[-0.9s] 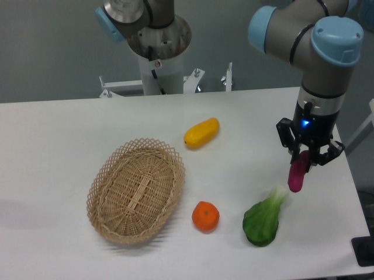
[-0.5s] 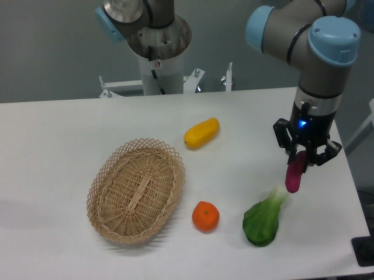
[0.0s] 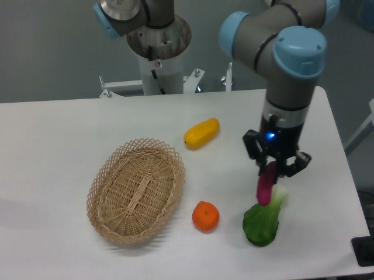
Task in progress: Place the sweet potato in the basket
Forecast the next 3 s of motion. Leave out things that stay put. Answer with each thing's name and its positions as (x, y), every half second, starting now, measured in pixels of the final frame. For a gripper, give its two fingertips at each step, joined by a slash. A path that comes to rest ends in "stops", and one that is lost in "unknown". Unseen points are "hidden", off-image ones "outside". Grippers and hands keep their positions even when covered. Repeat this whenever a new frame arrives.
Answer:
purple sweet potato: (266, 183) (217, 197) (165, 200) (145, 197) (139, 195) (140, 197) (143, 197)
gripper: (276, 179)/(267, 175) (224, 194)/(215, 189) (173, 196)/(166, 192) (153, 193)/(147, 188) (148, 189)/(142, 183) (155, 196)/(135, 176) (187, 196)/(160, 181)

